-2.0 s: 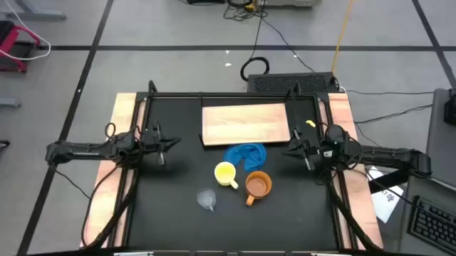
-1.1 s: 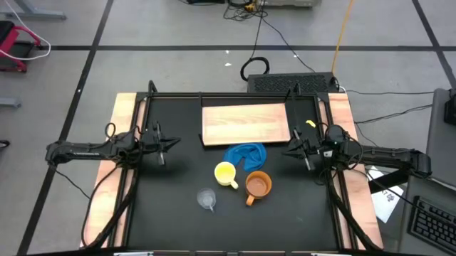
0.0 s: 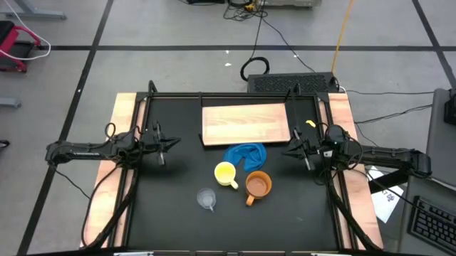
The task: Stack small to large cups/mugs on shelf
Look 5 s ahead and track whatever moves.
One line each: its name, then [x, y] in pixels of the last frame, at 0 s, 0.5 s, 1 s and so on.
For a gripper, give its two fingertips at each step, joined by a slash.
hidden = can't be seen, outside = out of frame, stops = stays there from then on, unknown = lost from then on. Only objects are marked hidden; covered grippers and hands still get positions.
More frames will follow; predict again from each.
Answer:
left gripper: [180, 139]/[180, 140] [180, 139]/[180, 140] [180, 139]/[180, 140] [180, 139]/[180, 140] [180, 139]/[180, 140] [177, 147]/[177, 149] [183, 155]/[183, 156] [192, 168]/[191, 169] [199, 183]/[196, 185] [206, 189]/[200, 194] [212, 196]/[203, 203]

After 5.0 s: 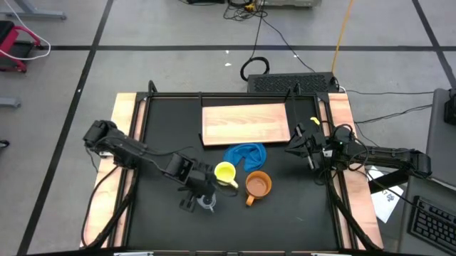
small clear plastic cup: [207, 199] [207, 199] [207, 199] [207, 199] [207, 199] [207, 199] [207, 199] [206, 199] [206, 197] [204, 193] [197, 181]
left gripper: [212, 196]/[203, 203] [212, 194]/[203, 201] [210, 193]/[201, 200] [208, 192]/[199, 200] [207, 192]/[200, 200] [206, 194]/[200, 199] [205, 195]/[201, 199] [204, 195]/[201, 198] [203, 191]/[200, 193] [201, 185]/[198, 187] [198, 171]/[196, 173]

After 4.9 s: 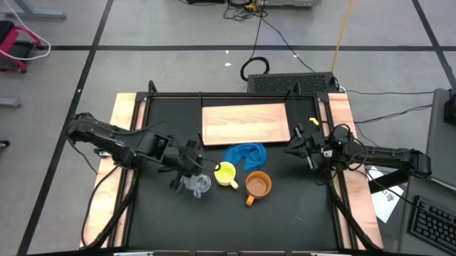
small clear plastic cup: [198, 184] [194, 170] [207, 157] [216, 144] [217, 133] [219, 121] [219, 121] [219, 123] stops
left gripper: [199, 174]/[197, 176] [192, 159]/[191, 160] [204, 143]/[203, 145] [213, 131]/[211, 132] [215, 122]/[213, 123] [218, 113]/[215, 114] [218, 113]/[215, 114] [218, 116]/[215, 117] stops

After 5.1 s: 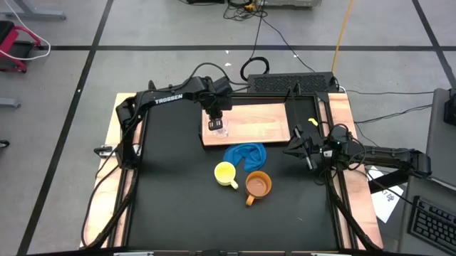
left gripper: [218, 119]/[215, 120] [217, 120]/[214, 121] [217, 120]/[214, 121] [217, 122]/[213, 122] [218, 121]/[212, 122] [219, 121]/[210, 122] [211, 114]/[205, 117] [200, 116]/[197, 119] [192, 128]/[191, 131] [191, 133]/[190, 135] [190, 135]/[190, 137]

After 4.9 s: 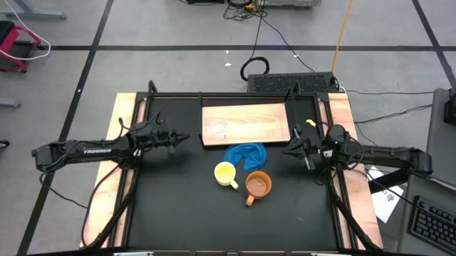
right gripper: [281, 151]/[281, 153] [283, 150]/[283, 151] [284, 148]/[284, 150] [283, 148]/[283, 149] [273, 149]/[274, 151] [257, 153]/[259, 158] [240, 157]/[244, 164] [230, 161]/[234, 169] [228, 164]/[234, 168] [229, 165]/[236, 167] [231, 168]/[238, 170]

